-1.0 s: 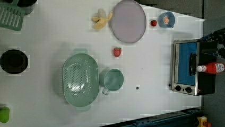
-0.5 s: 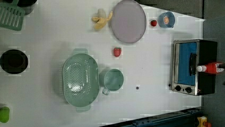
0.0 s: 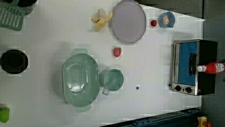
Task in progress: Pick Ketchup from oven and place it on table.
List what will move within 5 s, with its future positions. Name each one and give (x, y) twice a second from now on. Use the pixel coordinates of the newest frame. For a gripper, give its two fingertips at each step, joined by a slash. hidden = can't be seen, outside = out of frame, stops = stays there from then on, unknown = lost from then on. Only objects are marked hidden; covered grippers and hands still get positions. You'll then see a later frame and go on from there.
red ketchup bottle: (213, 68) (213, 68) (213, 68) (213, 68) (212, 68) (213, 65) (216, 54) (205, 50) (160, 62) (153, 59) (146, 59)
black robot gripper: outside outside outside outside outside (213, 59)/(215, 72) (213, 47)/(220, 60) (200, 42)/(210, 56) (152, 60)/(162, 68) (146, 56)/(155, 65) (145, 56)/(151, 67)

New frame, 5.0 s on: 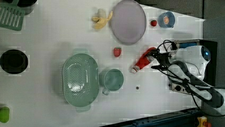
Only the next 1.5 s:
black robot gripper: (145, 56)/(151, 67) outside outside (210, 49)/(219, 66)

